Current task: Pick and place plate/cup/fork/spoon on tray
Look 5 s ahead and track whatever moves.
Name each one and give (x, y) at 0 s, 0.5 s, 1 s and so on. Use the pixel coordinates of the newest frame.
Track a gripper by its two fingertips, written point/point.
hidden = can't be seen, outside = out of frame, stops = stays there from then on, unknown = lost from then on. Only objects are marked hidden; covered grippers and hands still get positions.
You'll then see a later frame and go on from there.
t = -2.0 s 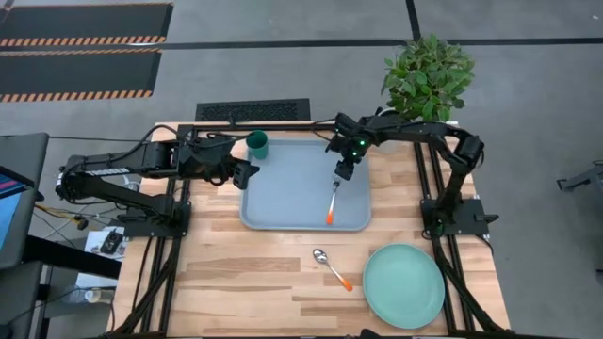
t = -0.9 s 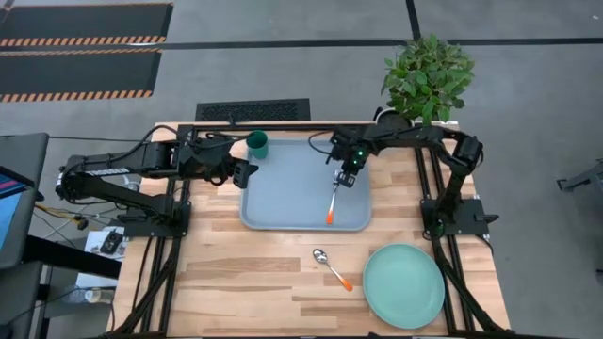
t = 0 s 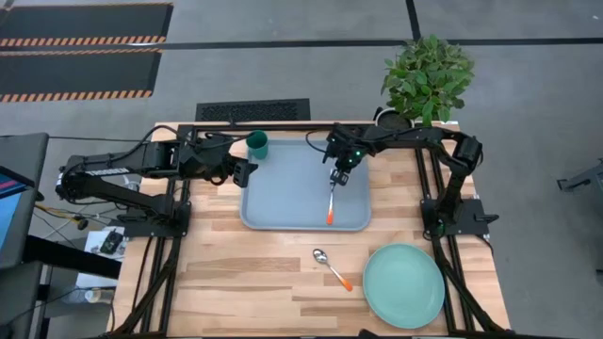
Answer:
robot's left gripper: (249, 161)/(257, 166) (249, 162)/(257, 166) (248, 162)/(256, 167) (248, 161)/(256, 166) (248, 162)/(257, 167) (253, 168)/(262, 173) (256, 171)/(264, 175) (256, 170)/(264, 174) (256, 171)/(265, 175) (259, 176)/(267, 180) (259, 193)/(266, 200)
robot's right gripper: (338, 169)/(338, 168) (340, 165)/(341, 165) (341, 170)/(342, 169) (337, 169)/(337, 169) (345, 166)/(345, 165) (352, 177)/(355, 173) (341, 171)/(344, 167) (336, 175)/(339, 171) (345, 177)/(347, 174) (350, 208)/(352, 203) (333, 250)/(336, 245)

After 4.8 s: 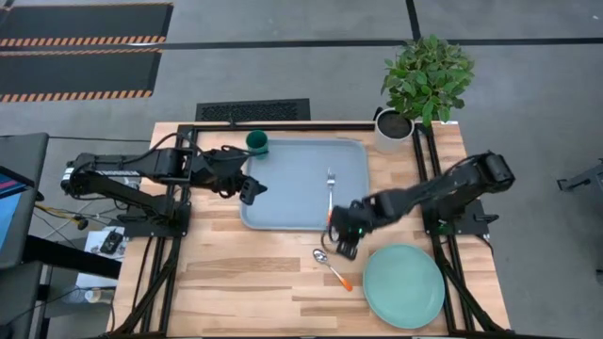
spoon with orange handle: (333, 269) (333, 269) (333, 269) (334, 266) (333, 269) (326, 252) (318, 226) (315, 231) (312, 235) (309, 235) (307, 235)
robot's left gripper: (259, 183)/(267, 188) (257, 207)/(262, 216) (255, 209)/(261, 219) (256, 206)/(261, 216) (256, 205)/(262, 214) (269, 202)/(271, 217) (274, 190)/(275, 206) (286, 203)/(285, 220) (289, 208)/(287, 223) stops
robot's right gripper: (338, 239)/(340, 234) (331, 262)/(333, 257) (327, 265)/(331, 256) (328, 267)/(333, 258) (329, 264)/(329, 264) (315, 235)/(315, 235) (312, 223)/(313, 223) (306, 233)/(306, 232) (304, 233)/(304, 232) stops

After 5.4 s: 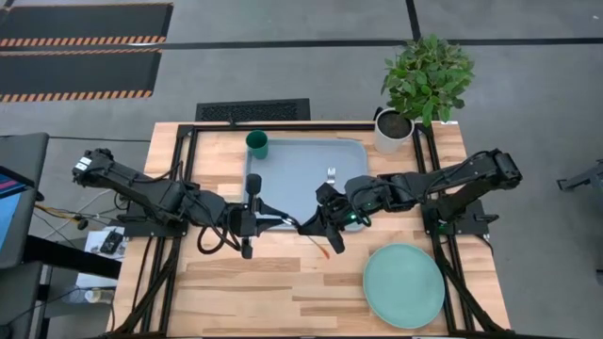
spoon with orange handle: (306, 235) (307, 232) (309, 220) (317, 203) (331, 200) (338, 199) (339, 199) (340, 202) (346, 201) stops
robot's left gripper: (288, 216)/(287, 219) (287, 214)/(287, 214) (284, 206)/(284, 206) (302, 187)/(302, 187) (329, 177)/(329, 177) (335, 179)/(335, 179) (336, 177)/(336, 177) (341, 173)/(339, 176) (342, 171)/(341, 180) (304, 164)/(305, 174) (272, 183)/(275, 188)
robot's right gripper: (300, 232)/(300, 231) (299, 229)/(299, 225) (312, 214)/(314, 204) (365, 190)/(367, 182) (377, 194)/(379, 187) (380, 197)/(382, 189) (380, 199)/(383, 191) (380, 199)/(383, 191) (386, 185)/(391, 177) (331, 172)/(335, 165) (318, 188)/(320, 185)

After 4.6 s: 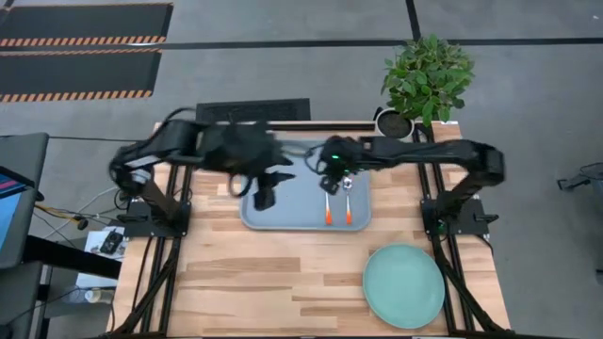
fork with orange handle: (327, 197) (327, 197) (327, 197) (329, 197) (331, 197) (332, 197) (336, 196) (342, 196) stops
robot's left gripper: (292, 164)/(294, 175) (273, 188)/(274, 192) (276, 204)/(276, 204) (266, 202)/(266, 202) (273, 204)/(273, 204) (269, 203)/(269, 203) (265, 207)/(265, 207) stops
robot's right gripper: (323, 172)/(327, 166) (315, 187)/(316, 186) (320, 188)/(320, 187) (327, 190)/(328, 189) (327, 191)/(328, 190) (325, 199)/(325, 198) (326, 201)/(326, 201) (334, 206)/(335, 206) (332, 204)/(332, 204) (327, 179)/(327, 178) (332, 174)/(332, 174)

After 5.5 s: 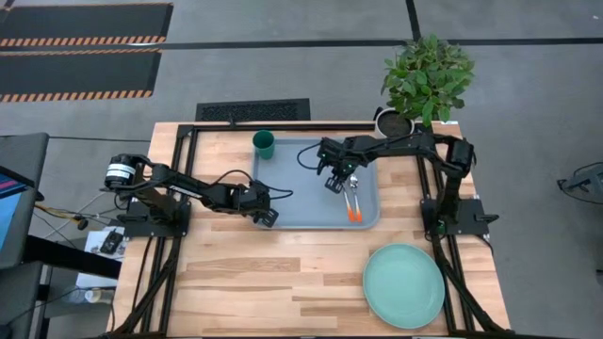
robot's right gripper: (338, 173)/(339, 172) (330, 171)/(331, 170) (332, 173)/(332, 173) (351, 167)/(351, 166) (364, 166)/(365, 166) (359, 168)/(359, 168) (355, 168)/(355, 167) (373, 169)/(375, 167) (385, 187)/(387, 185) (394, 201)/(397, 200) (386, 203)/(387, 202)

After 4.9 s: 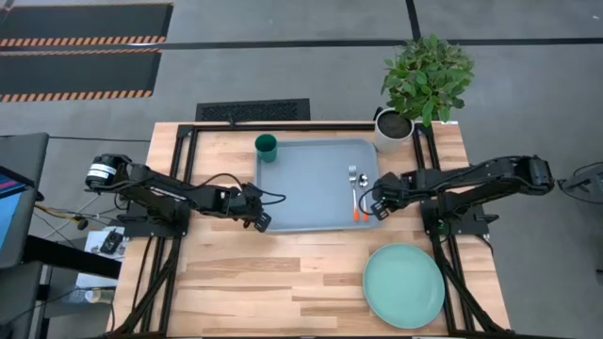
light green plate: (403, 285) (403, 285) (403, 285) (403, 285) (403, 285) (403, 284) (379, 270) (351, 255) (328, 246) (317, 239) (311, 231)
robot's left gripper: (264, 210)/(264, 210) (264, 209)/(264, 210) (262, 209)/(263, 210) (264, 213)/(264, 213) (278, 223)/(280, 226) (280, 225)/(284, 234) (279, 226)/(284, 234) (288, 223)/(294, 228) (290, 215)/(295, 222) (288, 216)/(294, 223) (284, 217)/(285, 218)
robot's right gripper: (387, 203)/(388, 202) (386, 205)/(387, 204) (381, 206)/(382, 206) (382, 208)/(382, 208) (403, 244)/(406, 235) (402, 249)/(406, 238) (403, 249)/(403, 248) (378, 228)/(378, 228) (357, 221)/(357, 221) (342, 208)/(342, 208) (340, 205)/(341, 204)

